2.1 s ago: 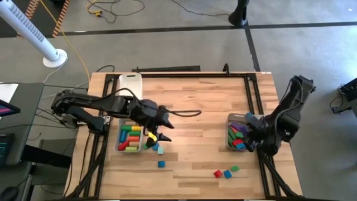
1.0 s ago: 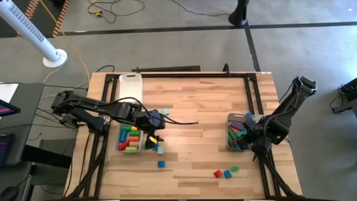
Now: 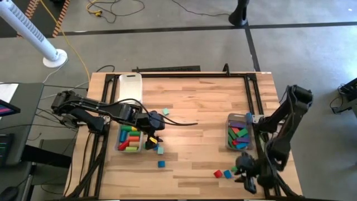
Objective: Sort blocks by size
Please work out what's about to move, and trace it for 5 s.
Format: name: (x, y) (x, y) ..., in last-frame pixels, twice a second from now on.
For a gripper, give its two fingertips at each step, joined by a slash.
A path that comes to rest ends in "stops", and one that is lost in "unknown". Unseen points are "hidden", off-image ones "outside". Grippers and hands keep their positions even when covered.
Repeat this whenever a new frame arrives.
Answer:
green wooden block: (235, 169) (235, 169) (235, 169) hidden hidden hidden hidden hidden (198, 151) (189, 147) (186, 143)
robot's left gripper: (162, 130)/(163, 141) (167, 130)/(167, 140) (166, 130)/(166, 140) (167, 130)/(167, 140) (167, 130)/(167, 140) (169, 130)/(169, 140) (170, 130)/(170, 140) (180, 126)/(177, 138) (186, 131)/(182, 143) (188, 137)/(183, 147) (188, 138)/(183, 148)
robot's right gripper: (235, 182)/(235, 175) (236, 179)/(238, 171) (236, 175)/(237, 166) (233, 172)/(235, 164) (233, 172)/(235, 166) (233, 172)/(234, 167) (232, 169)/(234, 165) (217, 162)/(218, 158) (197, 155)/(198, 151) (190, 151)/(190, 147) (186, 146)/(186, 143)

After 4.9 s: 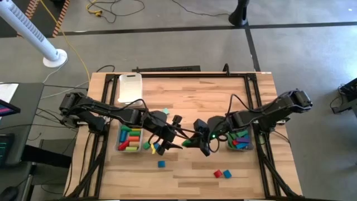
green wooden block: (186, 143) (185, 143) (185, 142) (178, 136) (168, 124) (152, 99) hidden hidden hidden hidden hidden
robot's left gripper: (188, 138)/(183, 148) (188, 138)/(184, 147) (188, 140)/(185, 146) (187, 139)/(185, 145) (167, 120)/(166, 126) (148, 93)/(149, 97) (130, 87)/(133, 90) (126, 98)/(129, 101) (126, 97)/(131, 101) stops
robot's right gripper: (186, 147)/(186, 143) (185, 145)/(185, 142) (185, 144)/(184, 141) (185, 145)/(185, 140) (199, 160)/(200, 152) (210, 171)/(211, 162) (217, 175)/(219, 166) (224, 179)/(223, 168) (220, 182)/(218, 171) (221, 182)/(218, 171) (218, 179)/(215, 168)

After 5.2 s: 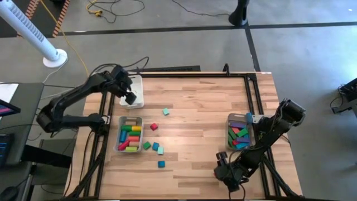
red wooden cube: (218, 174) hidden hidden hidden hidden (196, 140) (189, 122) (189, 119) (189, 117) stops
robot's left gripper: (128, 94)/(134, 98) (127, 90)/(133, 94) (127, 90)/(134, 94) (129, 90)/(135, 95) (139, 85)/(143, 90) (164, 98)/(165, 105) (181, 113)/(183, 116) (188, 113)/(187, 115) (188, 115)/(188, 117) (188, 114)/(188, 116) (188, 111)/(189, 113)
robot's right gripper: (219, 181)/(216, 170) (219, 180)/(215, 170) (218, 180)/(215, 170) (218, 177)/(216, 171) (210, 173)/(209, 167) (194, 144)/(194, 137) (187, 125)/(187, 118) (187, 119)/(188, 112) (187, 119)/(188, 111) (187, 120)/(188, 113) (183, 120)/(185, 113)

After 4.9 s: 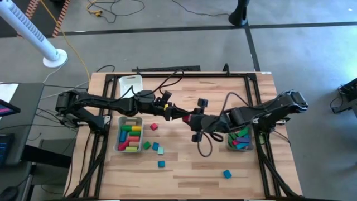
red wooden cube: (186, 118) (188, 113) (188, 113) (187, 114) (188, 115) (190, 145) (199, 174) (201, 179) stops
robot's left gripper: (188, 112)/(189, 114) (187, 112)/(189, 114) (188, 113)/(188, 113) (188, 113)/(188, 114) (187, 112)/(188, 112) (187, 112)/(188, 112) (180, 123)/(181, 125) (165, 115)/(167, 120) (162, 113)/(162, 119) (162, 131)/(161, 137) (168, 135)/(168, 141)
robot's right gripper: (183, 120)/(185, 113) (185, 116)/(187, 109) (185, 117)/(187, 110) (184, 117)/(186, 111) (184, 118)/(186, 110) (184, 116)/(185, 111) (196, 133)/(197, 127) (205, 149)/(207, 141) (198, 145)/(201, 138) (205, 167)/(204, 158) (208, 185)/(205, 177)

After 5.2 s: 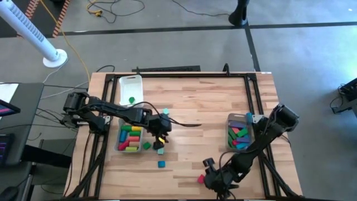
red wooden cube: (201, 179) (201, 179) (201, 179) (201, 179) hidden hidden hidden (191, 148) (187, 146) (185, 144) (183, 143)
robot's left gripper: (168, 136)/(168, 142) (168, 137)/(168, 143) (168, 137)/(168, 143) (169, 137)/(169, 143) (169, 137)/(169, 143) (172, 137)/(172, 143) (176, 139)/(175, 145) (183, 137)/(180, 145) (186, 138)/(183, 145) (189, 140)/(185, 147) (188, 142)/(186, 146)
robot's right gripper: (208, 188)/(204, 179) (203, 187)/(199, 178) (204, 184)/(199, 175) (204, 186)/(200, 177) (204, 184)/(200, 177) (201, 179)/(198, 171) (193, 167)/(192, 159) (190, 154)/(189, 146) (184, 152)/(184, 145) (182, 148)/(181, 143) (181, 148)/(180, 143)

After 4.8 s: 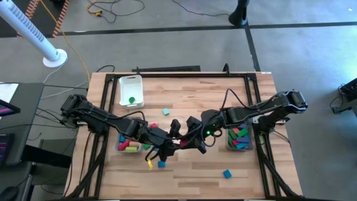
red wooden cube: (184, 143) (183, 143) (181, 139) (171, 115) hidden hidden hidden hidden hidden (138, 100) (138, 100)
robot's left gripper: (188, 140)/(186, 146) (188, 143)/(187, 146) (185, 137)/(183, 141) (173, 113)/(172, 116) (148, 89)/(150, 92) (131, 92)/(133, 94) (131, 97)/(133, 99) (132, 96)/(137, 100) (137, 89)/(142, 92) (138, 86)/(143, 88) (142, 90)/(146, 93)
robot's right gripper: (181, 148)/(180, 143) (181, 148)/(180, 142) (185, 148)/(185, 142) (190, 150)/(191, 143) (200, 159)/(201, 150) (210, 169)/(211, 159) (224, 179)/(225, 169) (233, 180)/(233, 170) (232, 182)/(231, 172) (230, 182)/(234, 175) (225, 179)/(231, 172)

